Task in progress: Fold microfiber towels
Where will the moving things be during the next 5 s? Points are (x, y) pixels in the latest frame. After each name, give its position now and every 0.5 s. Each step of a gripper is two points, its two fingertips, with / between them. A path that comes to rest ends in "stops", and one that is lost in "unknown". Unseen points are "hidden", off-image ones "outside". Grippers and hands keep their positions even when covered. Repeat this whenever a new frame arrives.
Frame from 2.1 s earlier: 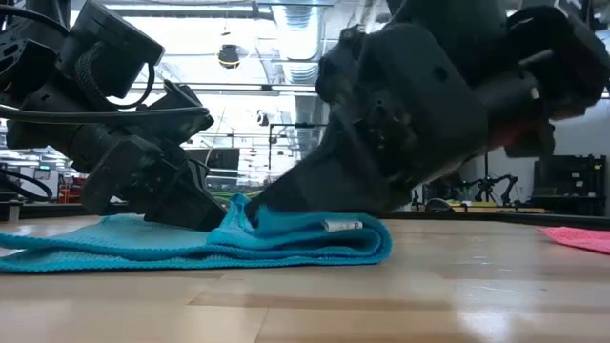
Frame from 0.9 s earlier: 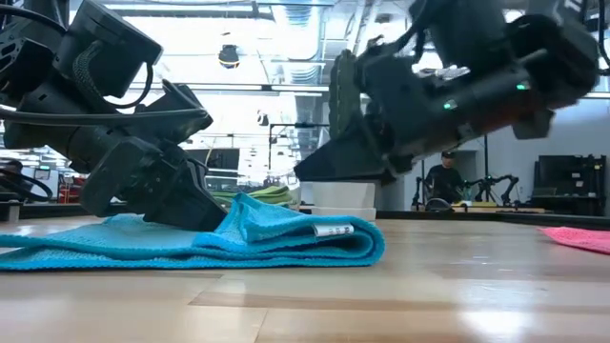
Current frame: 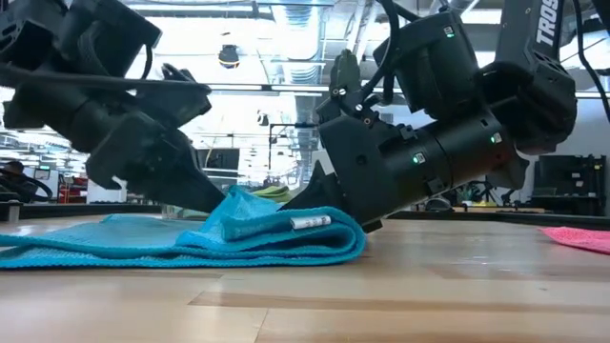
blue microfiber towel: (183, 239) (183, 240) (180, 242) (181, 223) (177, 231) (178, 233) (187, 243) stops
robot's left gripper: (236, 214)/(236, 214) (225, 137)/(225, 137) (245, 226)/(245, 226) (245, 232)/(245, 232) stops
robot's right gripper: (263, 245)/(265, 245) (265, 248)/(266, 248) (265, 247)/(266, 247) (256, 169)/(258, 170) (260, 197)/(261, 198) (255, 130)/(260, 145) (301, 241)/(301, 244) (254, 133)/(257, 142) (226, 245)/(233, 241) (224, 201)/(231, 201) (244, 241)/(247, 238)

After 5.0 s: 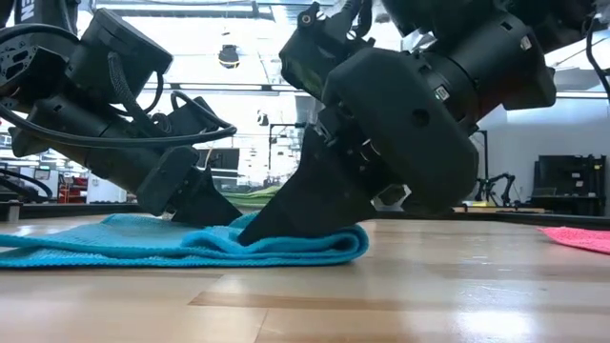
robot's left gripper: (246, 231)/(246, 231) (246, 231)/(246, 231) (246, 231)/(246, 231) (246, 231)/(246, 231) (246, 231)/(246, 231) (246, 231)/(246, 231) (246, 231)/(246, 231) (247, 231)/(247, 231) (247, 230)/(247, 230) (249, 222)/(249, 222) (226, 160)/(226, 160)
robot's right gripper: (244, 240)/(247, 238) (203, 179)/(204, 179) (203, 148)/(214, 155) (297, 154)/(300, 156) (299, 214)/(300, 214) (288, 212)/(289, 212) (287, 150)/(288, 151) (290, 236)/(290, 236) (252, 178)/(252, 178) (250, 241)/(251, 241) (249, 224)/(249, 224)

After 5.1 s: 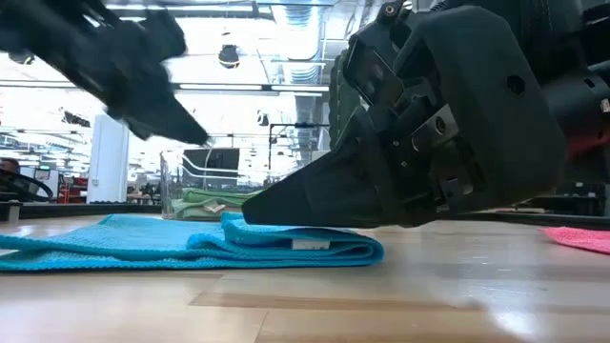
blue microfiber towel: (191, 244) (193, 244) (195, 244) (195, 244) (193, 244) (193, 244) (201, 231) (237, 212) (253, 231) (253, 227) (253, 225)
robot's left gripper: (212, 146)/(212, 145) (131, 188)/(129, 185) (128, 222)/(124, 222) (125, 240)/(125, 240) (128, 238)/(128, 238) (136, 230)/(136, 230) (197, 185)/(197, 185) (255, 168)/(255, 168) (285, 181)/(285, 181) (288, 175)/(289, 175) (294, 167)/(294, 167)
robot's right gripper: (245, 210)/(246, 210) (241, 196)/(244, 199) (239, 196)/(242, 199) (232, 132)/(235, 136) (242, 195)/(243, 195) (241, 223)/(243, 223) (242, 225)/(243, 224) (242, 224)/(242, 224) (242, 225)/(244, 225) (252, 200)/(255, 200) (288, 178)/(291, 179)

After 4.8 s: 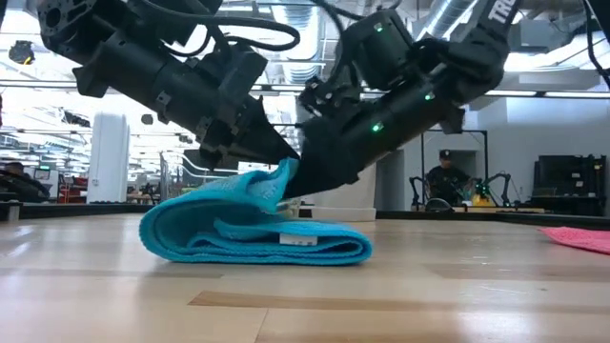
blue microfiber towel: (253, 225) (254, 226) (255, 224) (257, 223) (259, 225) (260, 226) (261, 228) (261, 228) (260, 228) (260, 228) (272, 226)
robot's left gripper: (293, 168)/(293, 168) (293, 171)/(293, 171) (301, 160)/(301, 160) (303, 156)/(303, 156) (305, 156)/(305, 156) (335, 160)/(335, 160) (343, 189)/(343, 189) (348, 188)/(351, 187) (359, 141)/(370, 131) (239, 143)/(240, 143) (269, 224)/(269, 224)
robot's right gripper: (267, 191)/(270, 191) (317, 190)/(319, 192) (331, 194)/(331, 194) (323, 200)/(324, 200) (322, 231)/(322, 231) (318, 233)/(319, 232) stops

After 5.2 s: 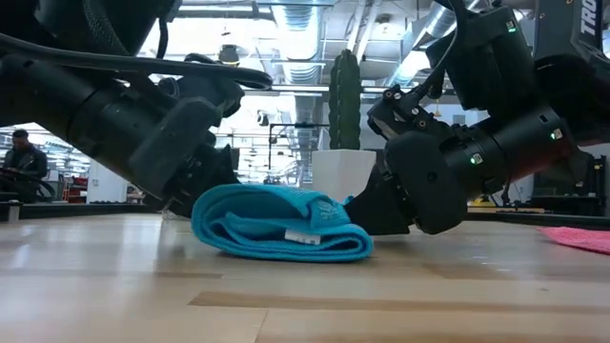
blue microfiber towel: (280, 225) (279, 225) (285, 224) (305, 224) (327, 228) (335, 231) (341, 230) (347, 229) stops
robot's left gripper: (273, 232)/(273, 232) (274, 232)/(274, 232) (277, 227)/(277, 227) (277, 218)/(277, 218) (288, 189)/(288, 189) (330, 231)/(330, 231) (331, 225)/(331, 225) (332, 145)/(332, 145) (302, 216)/(302, 216) (310, 209)/(310, 209) (309, 210)/(309, 210)
robot's right gripper: (318, 235)/(319, 235) (364, 188)/(365, 188) (318, 177)/(319, 177) (314, 217)/(314, 217) (316, 221)/(317, 221) (316, 172)/(317, 173) (341, 205)/(341, 205) (358, 244)/(358, 244) (362, 249)/(362, 249) (334, 153)/(334, 154) (319, 232)/(319, 232)

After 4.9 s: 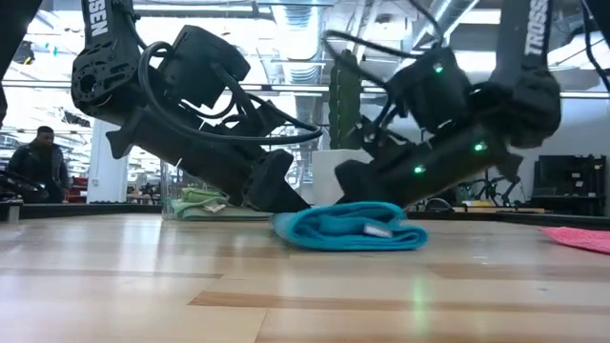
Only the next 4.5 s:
robot's left gripper: (309, 210)/(309, 210) (299, 172)/(299, 172) (284, 197)/(284, 197) (283, 217)/(283, 217) (297, 165)/(297, 165) (299, 171)/(299, 171) (285, 140)/(285, 140) (207, 175)/(202, 171) (136, 129)/(129, 123) (112, 140)/(102, 135)
robot's right gripper: (320, 224)/(321, 224) (315, 225)/(315, 225) (314, 209)/(314, 209) (318, 233)/(319, 233) (328, 149)/(328, 149) (341, 244)/(342, 244) (350, 143)/(351, 145) (328, 181)/(320, 182) (315, 210)/(307, 209) (327, 243)/(318, 240)

